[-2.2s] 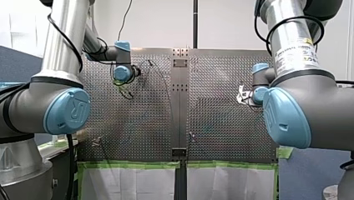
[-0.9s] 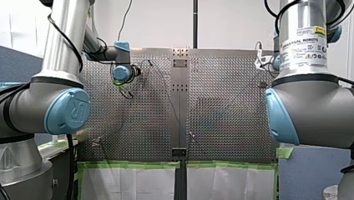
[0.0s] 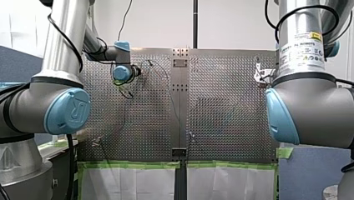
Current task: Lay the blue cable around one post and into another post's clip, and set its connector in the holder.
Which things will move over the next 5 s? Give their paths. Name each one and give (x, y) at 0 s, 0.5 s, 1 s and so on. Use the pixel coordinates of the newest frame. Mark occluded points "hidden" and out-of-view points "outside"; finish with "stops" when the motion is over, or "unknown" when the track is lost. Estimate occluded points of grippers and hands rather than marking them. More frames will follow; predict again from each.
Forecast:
robot's right gripper: (270, 78) (267, 84) (269, 84) (266, 85) stops

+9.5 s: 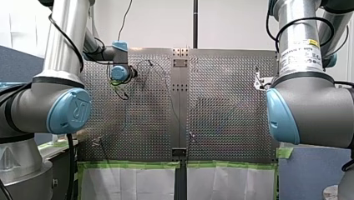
robot's left gripper: (134, 72) (138, 72) (139, 71) (139, 73) (138, 67) (133, 62) (134, 57) (139, 61) stops

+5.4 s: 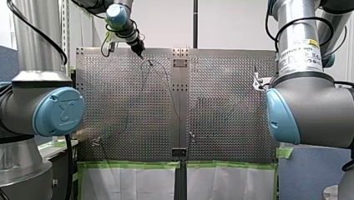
robot's left gripper: (142, 51) (141, 51) (140, 51) (139, 51) (139, 51) (138, 52) (139, 53) (146, 61) (157, 82) (154, 102) (145, 111)

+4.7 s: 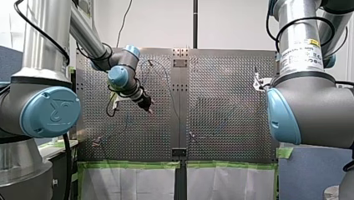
robot's left gripper: (150, 106) (141, 114) (136, 122) (134, 123) (137, 117) (139, 109) (140, 102) (141, 95) (139, 99) (139, 109) (139, 109)

